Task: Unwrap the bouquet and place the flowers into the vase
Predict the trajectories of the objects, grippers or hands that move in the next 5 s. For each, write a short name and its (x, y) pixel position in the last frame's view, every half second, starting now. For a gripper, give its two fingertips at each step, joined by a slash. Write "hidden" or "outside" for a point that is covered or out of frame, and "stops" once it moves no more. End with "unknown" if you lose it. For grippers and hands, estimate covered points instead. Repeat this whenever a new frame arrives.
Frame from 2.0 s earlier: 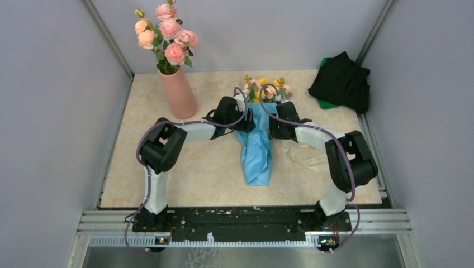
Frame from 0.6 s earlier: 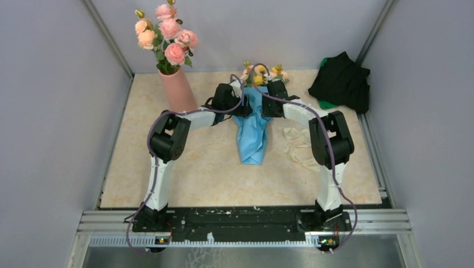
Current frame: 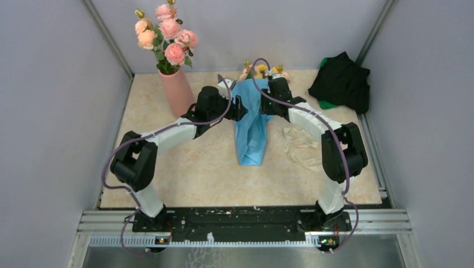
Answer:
blue wrapping paper: (251, 120) (251, 121) (250, 122) (240, 121) (232, 122) (230, 122) (230, 122) (230, 122) (231, 122) (233, 121) (238, 123)
robot's left gripper: (236, 106)/(248, 111) (236, 113)/(249, 120) (236, 122)/(250, 130) (247, 119)/(261, 127) (221, 118)/(235, 121) (228, 120)/(241, 123) (233, 119)/(244, 121) (228, 117)/(241, 119) (236, 118)/(238, 119) (243, 113)/(243, 113) (274, 117)/(274, 118)
robot's right gripper: (260, 110)/(268, 110) (236, 113)/(244, 113) (236, 117)/(243, 117) (260, 96)/(268, 97) (266, 97)/(275, 98) (266, 102)/(275, 103) (270, 107)/(278, 107) (270, 107)/(278, 107) (271, 109)/(280, 110) (276, 107)/(285, 108) (289, 99)/(299, 100)

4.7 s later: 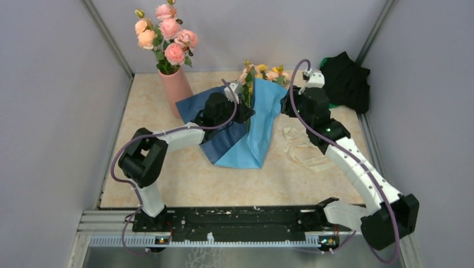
blue wrapping paper: (235, 121) (240, 125) (240, 125) (239, 124) (242, 125) (248, 126) (255, 128) (256, 130) (255, 130) (255, 131) (255, 137)
robot's left gripper: (254, 112)/(255, 112) (285, 126)/(287, 128) (278, 131)/(288, 138) (256, 127)/(269, 134) (239, 125)/(252, 131) (223, 124)/(237, 128) (224, 132)/(237, 134) (234, 131)/(246, 134) (239, 139)/(251, 142) (244, 161)/(255, 166) (242, 178)/(254, 184)
robot's right gripper: (283, 99)/(292, 100) (295, 99)/(305, 101) (298, 101)/(307, 102) (286, 110)/(295, 111) (286, 106)/(294, 107) (271, 124)/(278, 124) (275, 131)/(282, 133) (278, 128)/(285, 131) stops

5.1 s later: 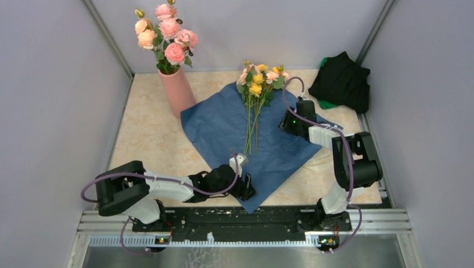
peach flower stem with yellow-green bud: (247, 97) (247, 97) (247, 97) (247, 97) (247, 97) (247, 97) (248, 96) (248, 95) (244, 91) (242, 78) (211, 55)
robot's left gripper: (246, 185)/(257, 192) (251, 184)/(263, 191) (232, 126)/(251, 130) (246, 108)/(263, 112) (243, 110)/(258, 112) (245, 109)/(257, 110) (247, 108)/(253, 108) (250, 108)/(250, 108) (244, 102)/(244, 102) (241, 98)/(241, 98) (217, 82)/(217, 82)
robot's right gripper: (279, 126)/(286, 129) (278, 124)/(285, 127) (280, 111)/(288, 112) (286, 116)/(294, 118) (285, 121)/(294, 122) (285, 123)/(294, 124) (286, 123)/(295, 125) (285, 125)/(294, 127) (284, 128)/(292, 130) stops

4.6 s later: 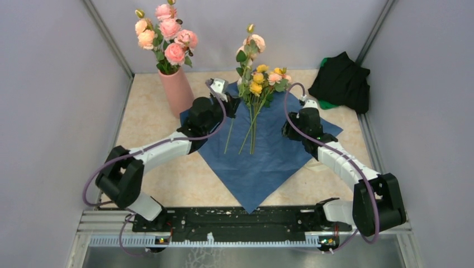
peach flower stem with yellow-green bud: (244, 76) (203, 50) (165, 27) (140, 16) (139, 13) (140, 12) (143, 19) (147, 37) (150, 48) stops
robot's left gripper: (241, 97)/(241, 97) (207, 77)/(207, 77) (173, 51)/(173, 51) (141, 26)/(141, 26) (140, 15)/(140, 15) (141, 16)/(141, 16) (140, 28)/(151, 26) (130, 29)/(154, 25) (114, 37)/(138, 29) (102, 33)/(125, 27) (187, 73)/(198, 76)

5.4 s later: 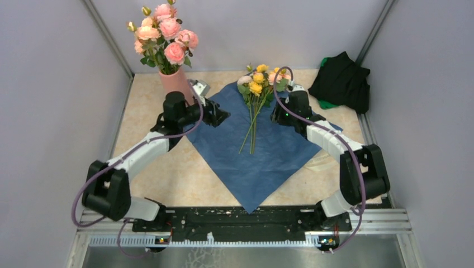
peach flower stem with peach bud: (268, 99) (268, 99) (268, 99) (268, 99) (269, 101) (273, 105) (279, 110) (277, 107) (275, 105) (274, 101) (273, 95)
robot's left gripper: (219, 105)/(229, 113) (243, 107)/(250, 113) (252, 109)/(257, 116) (254, 115)/(258, 121) (255, 119)/(257, 121) (255, 120)/(257, 123) (256, 122)/(256, 122) (256, 113)/(256, 113) (252, 117)/(252, 117) (254, 112)/(254, 112) (253, 109)/(253, 109)
robot's right gripper: (271, 117)/(279, 118) (268, 118)/(277, 119) (272, 122)/(281, 124) (276, 125)/(284, 127) (276, 125)/(285, 127) (277, 126)/(285, 128) (277, 127)/(286, 129) (277, 127)/(286, 128) (275, 115)/(283, 117) (270, 101)/(277, 104) (268, 99)/(275, 103)

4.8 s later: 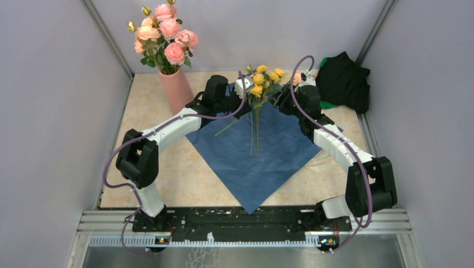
peach flower stem with peach bud: (273, 96) (272, 93) (273, 94) (269, 92) (266, 91) (264, 95) (263, 102) (262, 108) (263, 110) (265, 106) (260, 102)
robot's left gripper: (254, 109)/(254, 109) (251, 107)/(251, 107) (251, 107)/(251, 107) (251, 108)/(251, 108) (248, 110)/(248, 110) (246, 108)/(250, 112) (251, 99)/(262, 111) (257, 93)/(267, 103) (263, 99)/(270, 106) (269, 106)/(269, 106) (264, 103)/(264, 103)
robot's right gripper: (269, 98)/(276, 101) (267, 99)/(274, 102) (269, 94)/(276, 97) (266, 96)/(272, 100) (265, 94)/(265, 94) (263, 97)/(263, 98) (264, 111)/(264, 110) (264, 116)/(264, 116) (265, 118)/(265, 118) (265, 118)/(266, 118) (267, 115)/(276, 112)

